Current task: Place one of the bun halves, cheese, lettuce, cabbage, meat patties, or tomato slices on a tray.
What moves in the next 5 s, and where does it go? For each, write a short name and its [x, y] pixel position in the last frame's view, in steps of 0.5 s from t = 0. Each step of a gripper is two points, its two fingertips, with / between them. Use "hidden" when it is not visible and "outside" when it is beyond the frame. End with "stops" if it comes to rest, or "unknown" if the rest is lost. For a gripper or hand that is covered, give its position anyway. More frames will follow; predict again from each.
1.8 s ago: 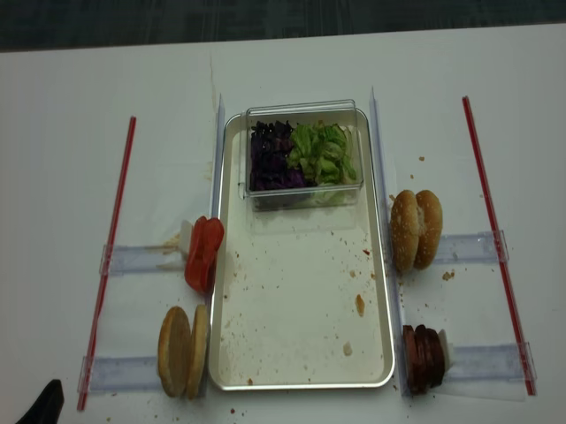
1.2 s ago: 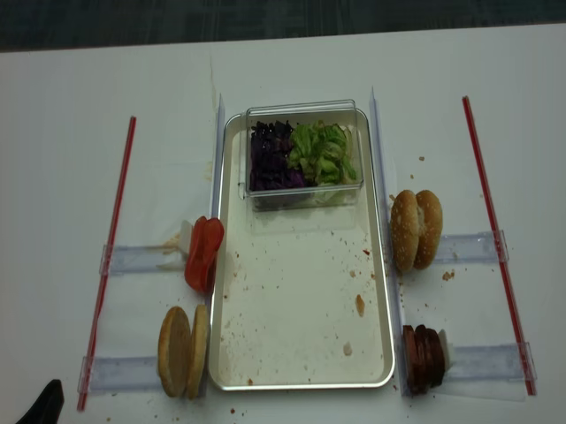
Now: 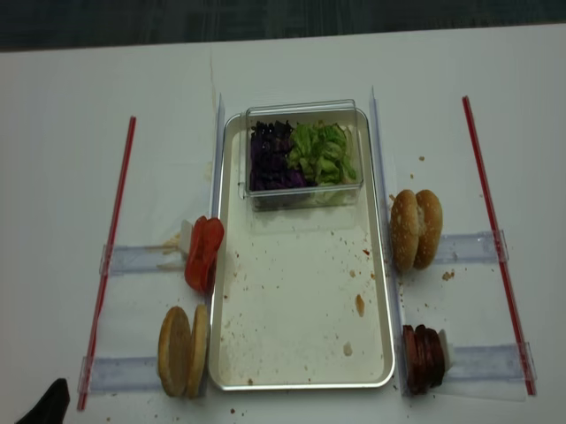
black robot gripper: [65, 381]/[59, 379] [88, 388]/[68, 396] [105, 392]/[69, 405] [107, 350]/[53, 359] [127, 330]/[66, 334] [171, 342]/[107, 340] [220, 358]/[155, 350] [243, 365]/[182, 354] [232, 360]/[183, 351] [221, 355]/[183, 349] [210, 349]/[184, 345]

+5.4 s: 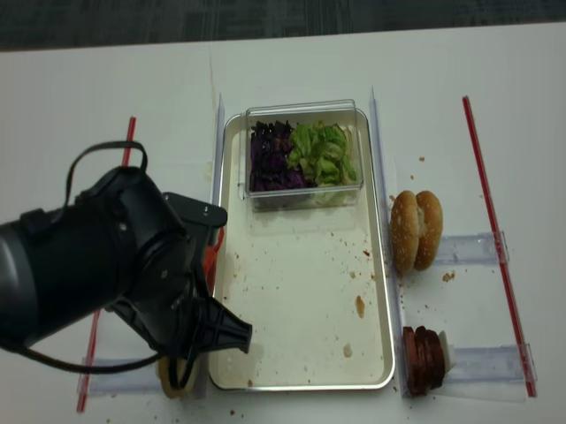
plain bun half: [192, 351] [190, 339] [196, 299] [169, 271] [177, 263] [222, 258] [267, 253] [297, 256] [301, 274] [304, 283] [307, 287]
black robot gripper: [200, 344]/[185, 342] [197, 334]/[181, 331] [202, 296]/[187, 292] [176, 265]/[161, 262] [179, 259]/[165, 256] [224, 253]/[212, 253] [268, 247]/[258, 250] [299, 250]/[289, 255] [302, 268]/[292, 272] [308, 271]/[289, 277] [320, 257]/[278, 269]

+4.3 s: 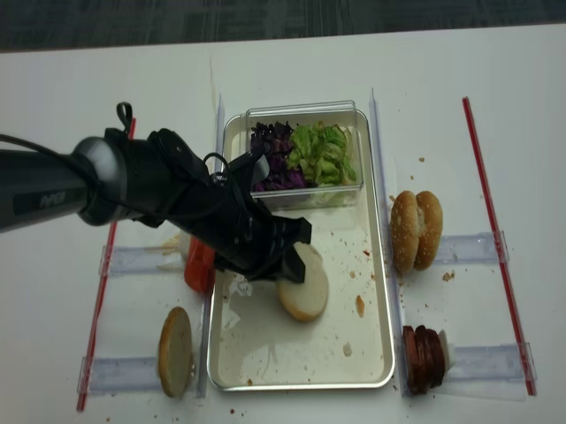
black robot gripper: [303, 276]/[294, 280] [315, 262]/[282, 272] [327, 245]/[275, 259] [335, 217]/[280, 231] [310, 250]/[271, 256] [259, 283]/[235, 285] [206, 299]/[192, 299] [184, 291]/[171, 289] [145, 265]/[131, 259] [109, 255]/[93, 248] [92, 250]/[82, 251]

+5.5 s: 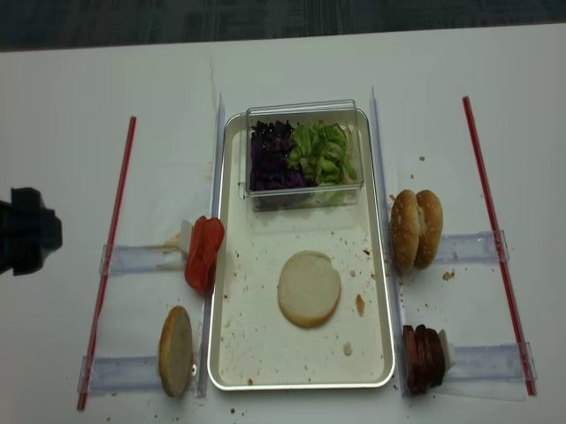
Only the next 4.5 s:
black robot gripper: [61, 230]/[58, 237] [55, 255]/[54, 262] [55, 279]/[53, 285] [52, 328]/[48, 333] [62, 386]/[56, 387] [62, 381]/[56, 381] [55, 375]/[48, 374] [37, 378]/[31, 377] stops

